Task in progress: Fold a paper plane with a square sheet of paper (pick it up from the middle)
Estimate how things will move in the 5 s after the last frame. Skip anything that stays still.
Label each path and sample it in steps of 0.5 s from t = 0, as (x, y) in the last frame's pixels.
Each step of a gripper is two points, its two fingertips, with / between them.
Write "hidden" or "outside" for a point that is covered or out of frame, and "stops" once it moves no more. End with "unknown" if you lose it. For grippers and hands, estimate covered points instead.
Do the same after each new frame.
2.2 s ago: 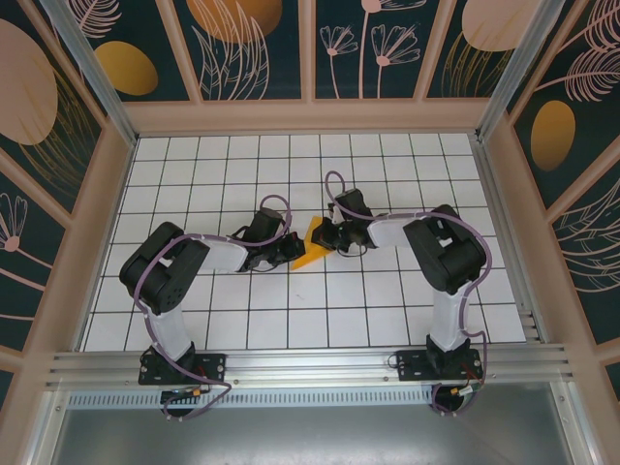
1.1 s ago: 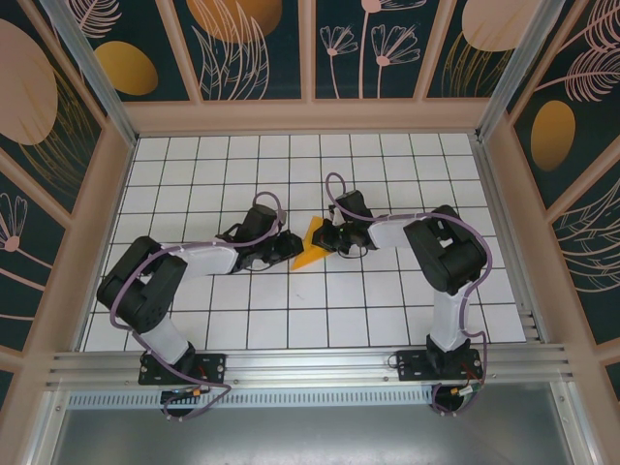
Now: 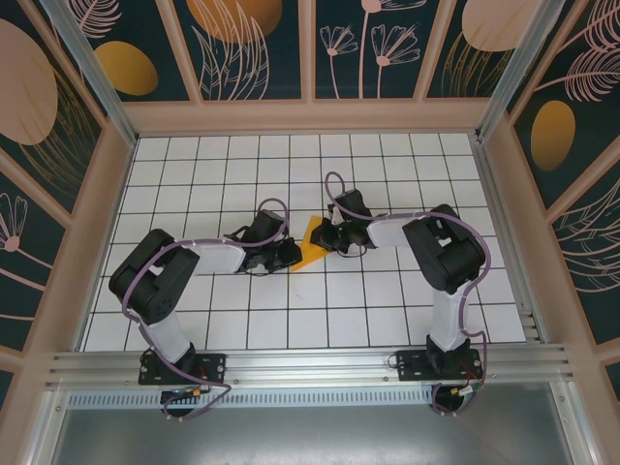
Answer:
robot's left gripper: (298, 258)/(300, 258) (298, 258)/(299, 258) (297, 257)/(300, 256) (300, 258)/(303, 257) (299, 263)/(301, 262) (292, 272)/(293, 271) (296, 255)/(298, 254) (297, 262)/(297, 262) stops
robot's right gripper: (312, 242)/(313, 242) (307, 243)/(308, 244) (307, 247)/(307, 248) (306, 247)/(307, 247) (306, 247)/(306, 247) (307, 247)/(307, 247) (306, 247)/(307, 247) (306, 247)/(306, 247) (304, 248)/(304, 248) (301, 251)/(302, 251) (302, 254)/(302, 254)

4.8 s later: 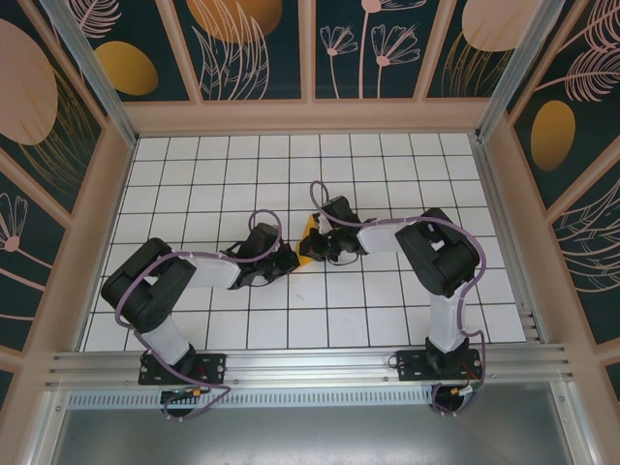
orange folded paper: (314, 240) (314, 240) (314, 240) (314, 240) (314, 240) (314, 240) (312, 236) (305, 213) (306, 206) (305, 201) (305, 200)
robot's left gripper: (297, 262)/(297, 262) (297, 263)/(297, 262) (297, 262)/(297, 262) (299, 233)/(310, 228) (268, 234)/(292, 224) (261, 235)/(286, 224) (263, 243)/(285, 231) (271, 233)/(290, 221) (286, 222)/(297, 212) (289, 221)/(299, 211) (295, 209)/(298, 206)
robot's right gripper: (300, 254)/(300, 254) (311, 244)/(311, 244) (334, 217)/(335, 217) (333, 212)/(343, 218) (316, 229)/(327, 236) (314, 228)/(324, 234) (313, 223)/(313, 223) (307, 201)/(307, 201) (305, 191)/(305, 191) (308, 186)/(308, 186) (306, 185)/(306, 185)

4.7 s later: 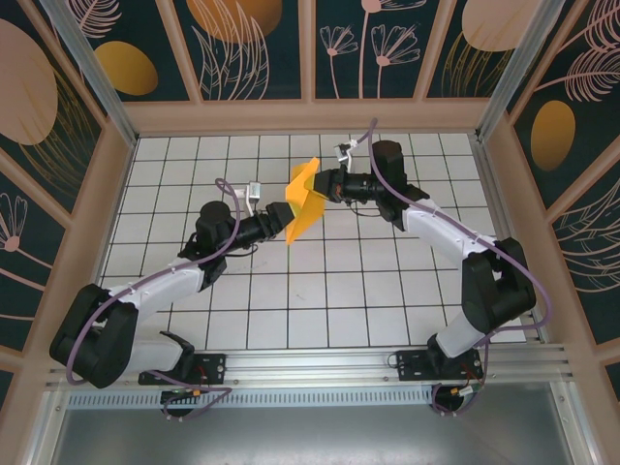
orange folded paper: (304, 201) (305, 200) (283, 194) (251, 199) (250, 216) (256, 224) (258, 224) (261, 224) (276, 231) (294, 240) (295, 240)
robot's left gripper: (293, 217)/(299, 210) (295, 208)/(297, 207) (287, 203)/(288, 203) (233, 211)/(236, 211) (246, 227)/(252, 227) (259, 214)/(279, 210) (210, 221)/(231, 208) (207, 227)/(228, 213) (214, 229)/(234, 215) (223, 238)/(241, 224) (242, 245)/(259, 232)
robot's right gripper: (307, 185)/(307, 185) (307, 185)/(307, 185) (321, 184)/(331, 191) (348, 197)/(363, 206) (359, 200)/(374, 210) (340, 206)/(354, 213) (254, 218)/(260, 218) (262, 226)/(267, 226) (287, 247)/(291, 245) (296, 235)/(300, 234) (302, 241)/(305, 241)

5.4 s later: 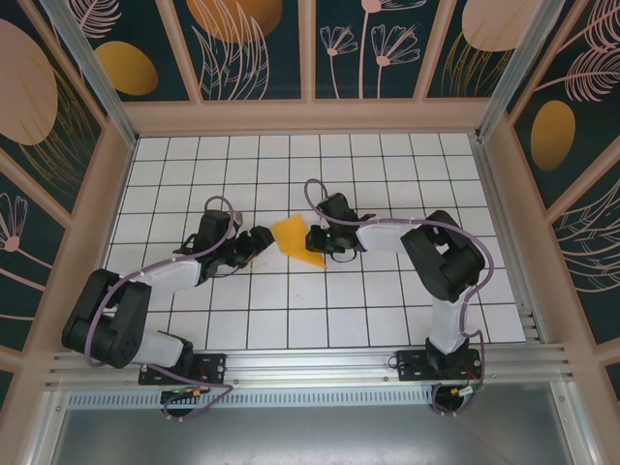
robot's left gripper: (259, 251)/(273, 239) (278, 258)/(286, 250) (283, 253)/(290, 246) (280, 254)/(289, 245) (291, 249)/(293, 246) (295, 243)/(295, 243) (293, 242)/(293, 242) (294, 241)/(294, 241) (294, 240)/(294, 240) (279, 230)/(289, 219) (268, 233)/(280, 222)
robot's right gripper: (309, 245)/(312, 245) (310, 244)/(312, 245) (310, 244)/(312, 244) (310, 244)/(312, 244) (308, 243)/(312, 244) (314, 235)/(321, 233) (308, 255)/(316, 248) (299, 252)/(305, 245) (302, 247)/(303, 245) (307, 243)/(307, 243) (297, 238)/(297, 238)

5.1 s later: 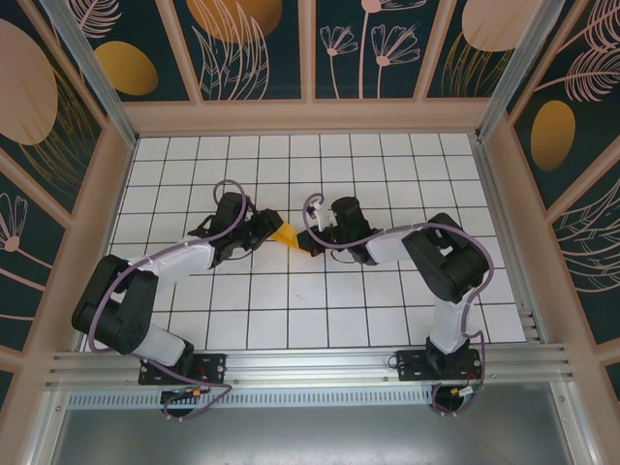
robot's left gripper: (268, 232)/(279, 222) (271, 230)/(281, 222) (280, 233)/(287, 227) (282, 233)/(288, 228) (284, 237)/(290, 232) (283, 239)/(288, 235) (281, 241)/(287, 236) (280, 241)/(286, 236) (280, 241)/(286, 236) (280, 240)/(287, 235) (289, 234)/(296, 229)
robot's right gripper: (295, 238)/(295, 238) (296, 244)/(296, 244) (299, 240)/(299, 240) (299, 245)/(299, 245) (298, 246)/(298, 246) (298, 246)/(298, 246) (298, 246)/(298, 246) (297, 245)/(299, 245) (302, 246)/(305, 247) (305, 250)/(305, 250) (307, 251)/(307, 251)

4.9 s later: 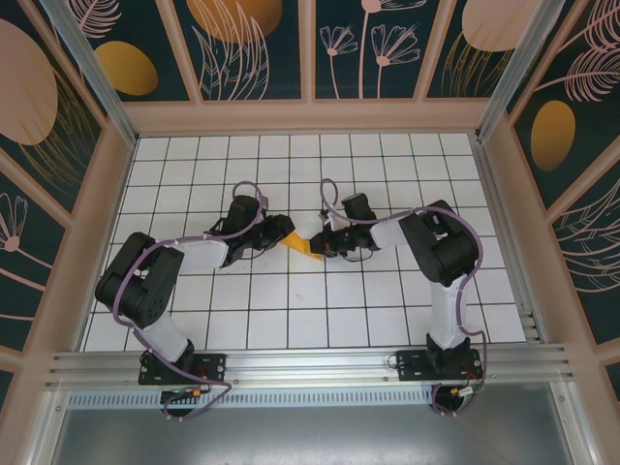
robot's left gripper: (287, 232)/(294, 227) (293, 241)/(299, 237) (291, 242)/(297, 238) (290, 242)/(296, 238) (290, 242)/(297, 237) (290, 241)/(297, 236) (290, 240)/(297, 234) (289, 236)/(298, 230) (294, 239)/(302, 234) (292, 239)/(300, 234) (299, 247)/(304, 244)

